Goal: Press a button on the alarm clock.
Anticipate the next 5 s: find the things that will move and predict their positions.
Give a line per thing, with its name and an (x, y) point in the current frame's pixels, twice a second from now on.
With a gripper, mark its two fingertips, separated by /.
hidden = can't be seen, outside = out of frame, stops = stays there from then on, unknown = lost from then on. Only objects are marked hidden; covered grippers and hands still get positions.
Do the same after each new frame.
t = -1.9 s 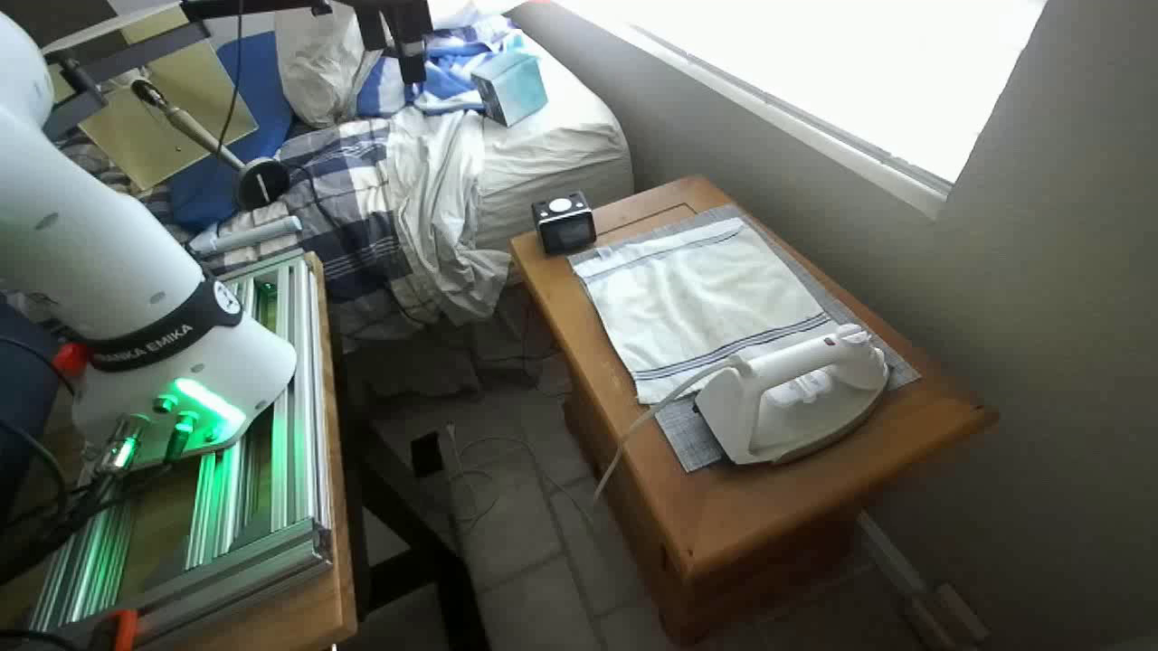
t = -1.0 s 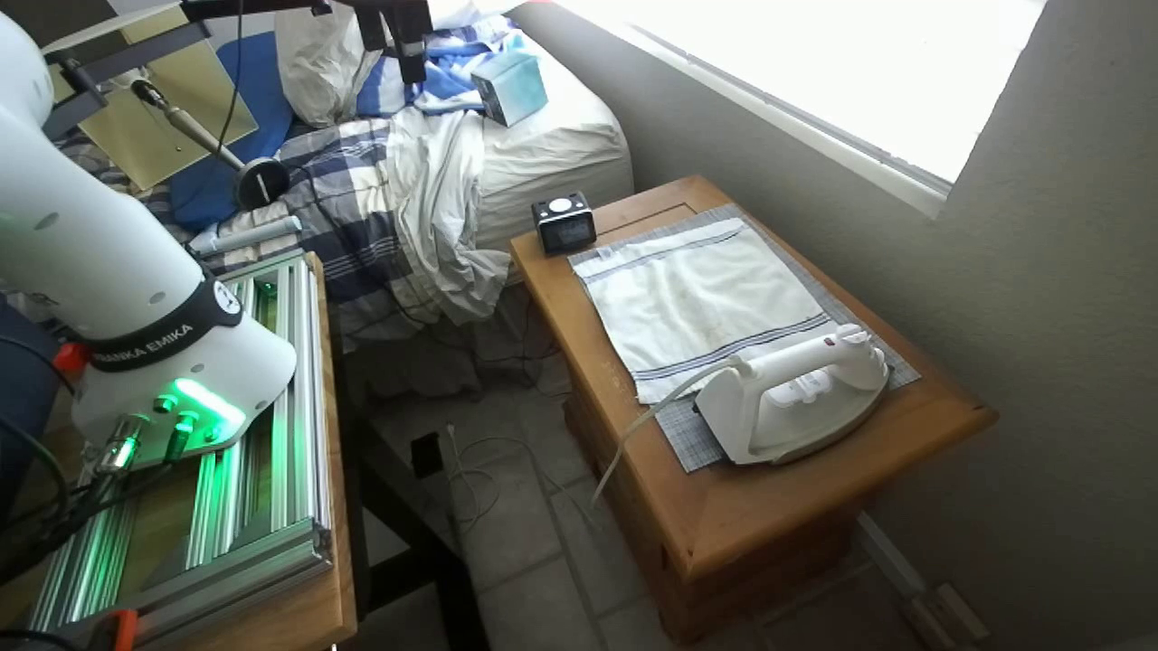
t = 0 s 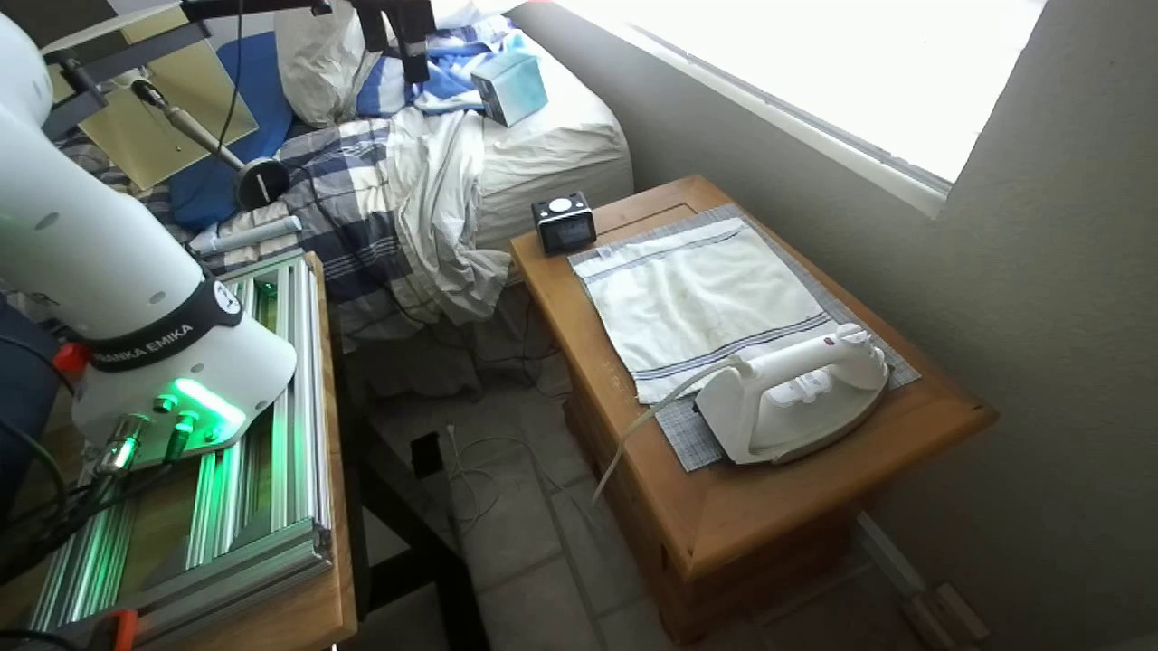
gripper: (420, 80)/(383, 52) (466, 91)/(434, 65) (524, 119)/(505, 91) (536, 149)/(519, 123) (537, 153)/(521, 126) (550, 181)/(543, 162) (556, 191)/(555, 188) stops

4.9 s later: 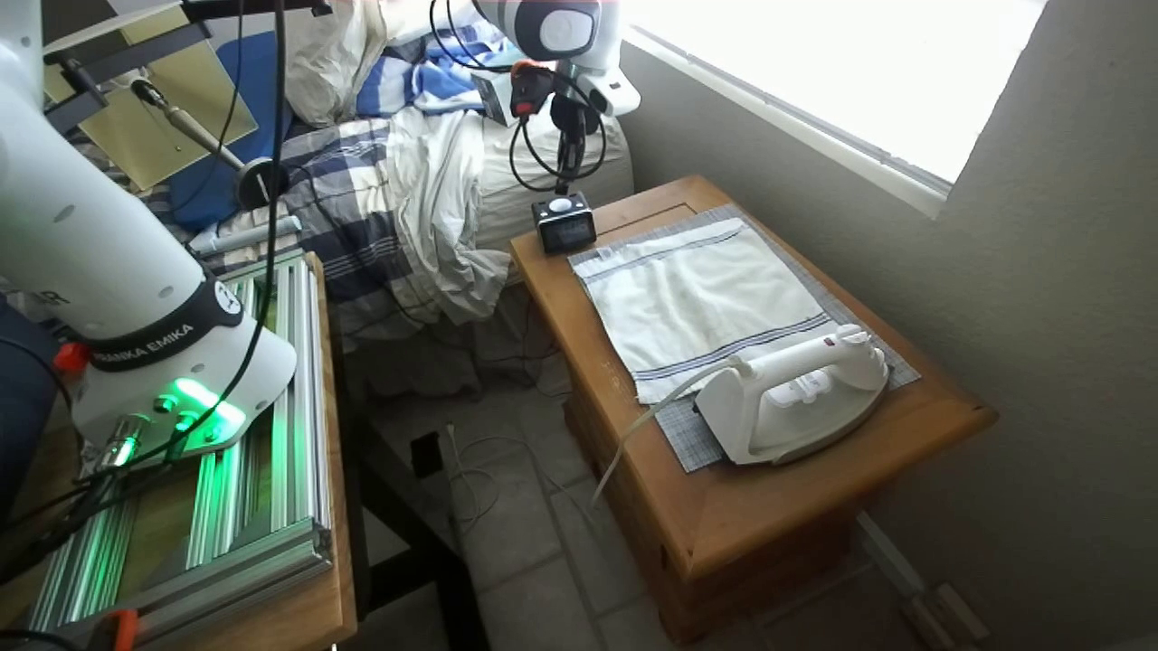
gripper: (561, 193)/(561, 193) (558, 196)/(558, 195) (554, 196)/(554, 196) (557, 199)/(557, 199) (558, 199)/(558, 198) (563, 201)/(563, 201) (563, 204)/(563, 204) (555, 208)/(555, 208) (542, 210)/(542, 210) stops

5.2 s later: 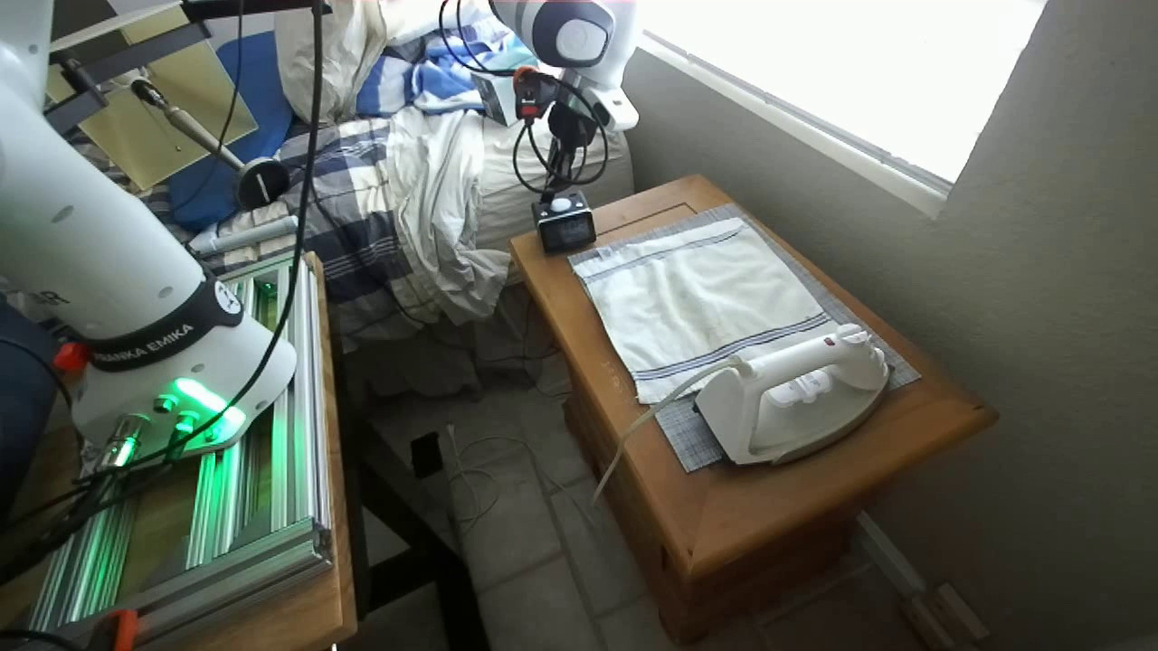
gripper: (546, 202)/(546, 201) (549, 201)/(549, 201) (558, 199)/(558, 199) (563, 201)/(563, 201) (563, 202)/(563, 202) (560, 200)/(560, 200) (541, 163)/(541, 162) (522, 132)/(513, 129) (508, 99)/(475, 94) stops

